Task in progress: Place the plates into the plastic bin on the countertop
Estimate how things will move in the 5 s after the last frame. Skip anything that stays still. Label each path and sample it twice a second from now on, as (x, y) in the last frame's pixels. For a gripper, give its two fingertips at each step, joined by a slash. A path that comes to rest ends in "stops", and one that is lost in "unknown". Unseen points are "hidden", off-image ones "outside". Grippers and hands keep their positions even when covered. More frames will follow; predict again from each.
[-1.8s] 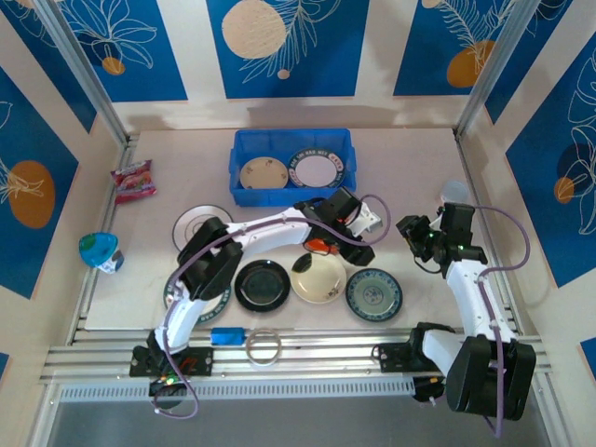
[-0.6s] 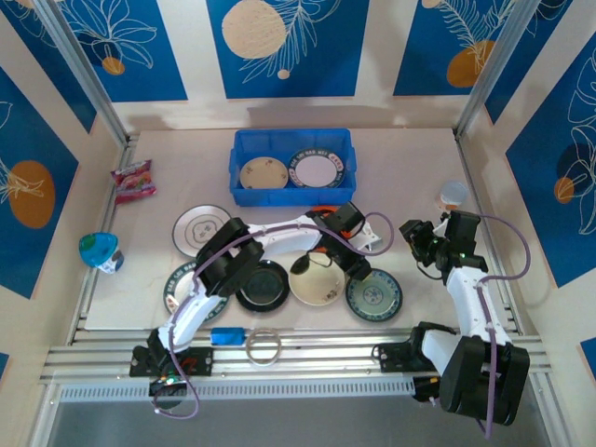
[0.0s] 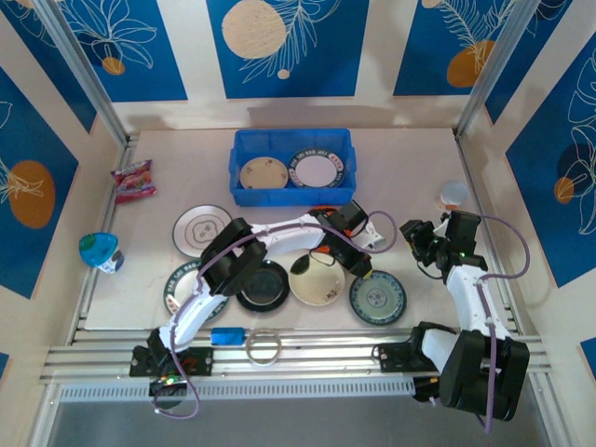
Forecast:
green plate with blue pattern: (377, 297) (378, 278) (344, 223) (325, 191) (318, 174) (311, 157) (297, 144) (282, 149) (271, 165) (266, 172) (264, 175)
robot's left gripper: (368, 276)/(368, 277) (366, 262)/(366, 262) (314, 189)/(314, 189) (300, 186)/(301, 186) (295, 182)/(296, 182) (271, 191)/(296, 186) (248, 202)/(276, 200) (244, 209)/(272, 206) (244, 209)/(272, 206) (246, 210)/(273, 207) (249, 211)/(276, 208)
robot's right gripper: (403, 229)/(408, 239) (418, 213)/(423, 225) (403, 177)/(411, 188) (351, 174)/(360, 180) (344, 184)/(344, 184) (338, 167)/(338, 167) (318, 139)/(318, 139) (305, 142)/(306, 142) (289, 159)/(289, 160) (284, 162)/(289, 165) (281, 161)/(290, 165)

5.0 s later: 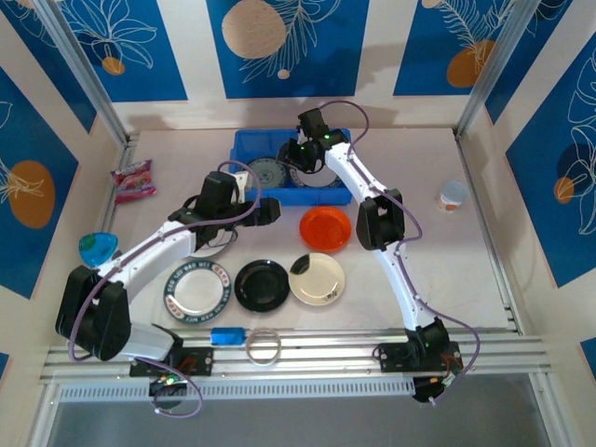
cream plate with dark patch: (317, 278) (317, 278) (317, 278) (317, 278) (317, 278) (317, 278) (317, 278) (318, 279) (322, 278) (329, 279) (332, 269)
robot's left gripper: (249, 211)/(276, 208) (250, 212)/(277, 209) (255, 212)/(281, 209) (267, 216)/(287, 215) (293, 237)/(305, 240) (296, 250)/(306, 253) (298, 258)/(306, 261) (299, 261)/(305, 262) (303, 262)/(304, 262) (307, 265)/(308, 265) (310, 256)/(310, 256)
robot's right gripper: (281, 161)/(290, 165) (283, 160)/(292, 163) (308, 128)/(318, 131) (334, 198)/(346, 201) (343, 245)/(354, 249) (344, 250)/(354, 254) (345, 251)/(355, 256) (347, 252)/(357, 257) (349, 251)/(359, 256) (354, 250)/(365, 256) (355, 252)/(365, 257)

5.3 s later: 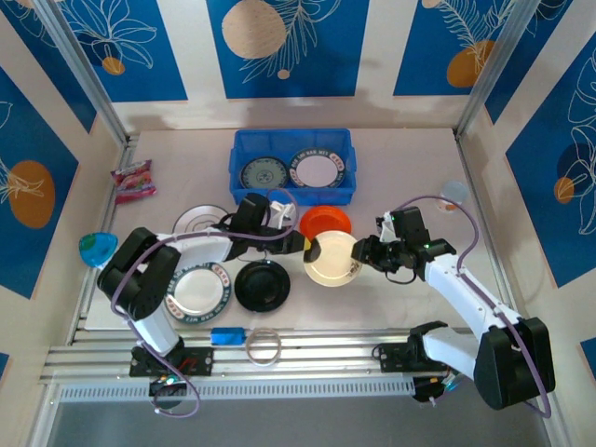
cream plate with dark patch: (332, 258) (331, 237) (323, 180) (297, 143) (274, 160) (265, 169) (264, 172) stops
robot's left gripper: (308, 246)/(308, 246) (292, 239)/(308, 238) (244, 203)/(273, 203) (224, 207)/(253, 203) (219, 207)/(247, 201) (219, 210)/(248, 205) (219, 213)/(247, 208) (222, 216)/(250, 211) (227, 216)/(254, 211) (230, 218)/(257, 213) (235, 219)/(261, 214)
robot's right gripper: (353, 254)/(361, 258) (354, 249)/(355, 249) (351, 173)/(352, 173) (307, 141)/(308, 142) (291, 161)/(292, 161) (283, 167)/(283, 167) (280, 168)/(288, 171) (279, 171)/(289, 173) (277, 151)/(290, 153) (285, 153)/(295, 154) (290, 163)/(296, 164)

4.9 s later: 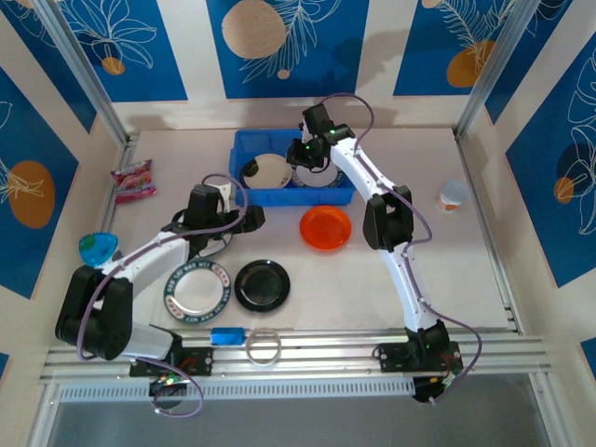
robot's left gripper: (234, 219)/(260, 214) (236, 221)/(262, 216) (237, 220)/(263, 215) (239, 220)/(264, 215) (244, 215)/(269, 211) (256, 216)/(282, 214) (261, 216)/(286, 215) (263, 222)/(287, 219) stops
robot's right gripper: (290, 161)/(296, 163) (288, 174)/(293, 175) (284, 170)/(290, 172) (283, 169)/(290, 171) (290, 170)/(299, 172) (324, 151)/(337, 154) (360, 221)/(368, 225) (352, 236)/(358, 241) (346, 238)/(352, 243) (341, 235)/(346, 238) (342, 239)/(342, 239)

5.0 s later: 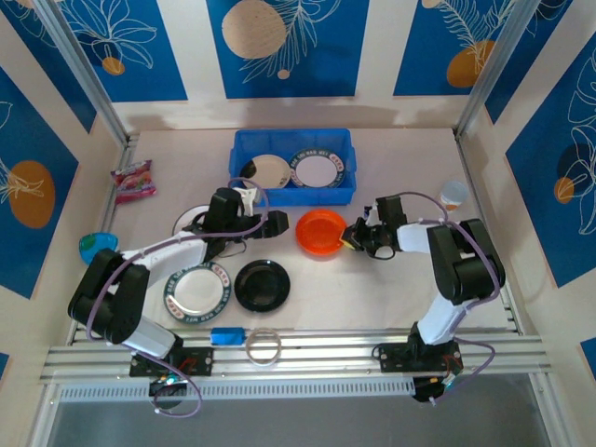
orange plate: (321, 233) (309, 231) (302, 226) (295, 201) (285, 162) (275, 160) (264, 167) stops
robot's left gripper: (267, 224)/(288, 222) (278, 223)/(288, 221) (283, 220)/(284, 220) (264, 219)/(283, 214) (238, 211)/(261, 207) (234, 212)/(257, 207) (234, 214)/(257, 208) (236, 218)/(258, 211) (238, 214)/(260, 208) (237, 213)/(260, 206) (201, 218)/(221, 204)
robot's right gripper: (341, 239)/(342, 239) (331, 239)/(331, 239) (325, 230)/(327, 231) (321, 202)/(321, 202) (307, 159)/(307, 159) (299, 156)/(299, 156) (284, 168)/(285, 168) (278, 163)/(285, 165) (280, 166)/(289, 168) (285, 168)/(294, 169) (291, 162)/(301, 163)

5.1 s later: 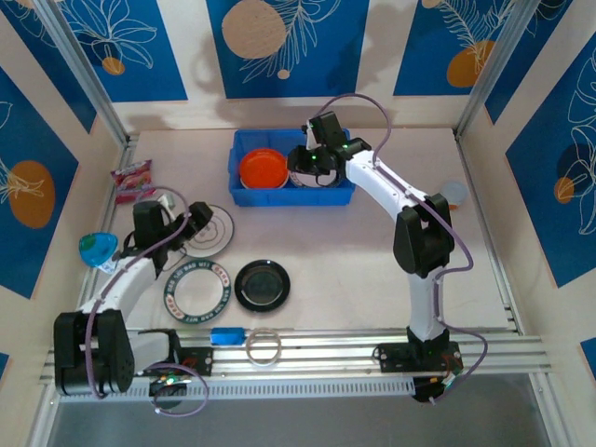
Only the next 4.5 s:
robot's left gripper: (190, 228)/(209, 211) (165, 252)/(183, 231) (168, 247)/(186, 227) (171, 237)/(187, 218) (168, 242)/(184, 222) (168, 243)/(183, 222) (168, 244)/(183, 223) (169, 245)/(184, 224) stops
robot's right gripper: (292, 164)/(301, 165) (291, 170)/(299, 171) (260, 201)/(268, 200) (232, 243)/(239, 240) (220, 264)/(228, 260) (221, 271)/(228, 267) stops

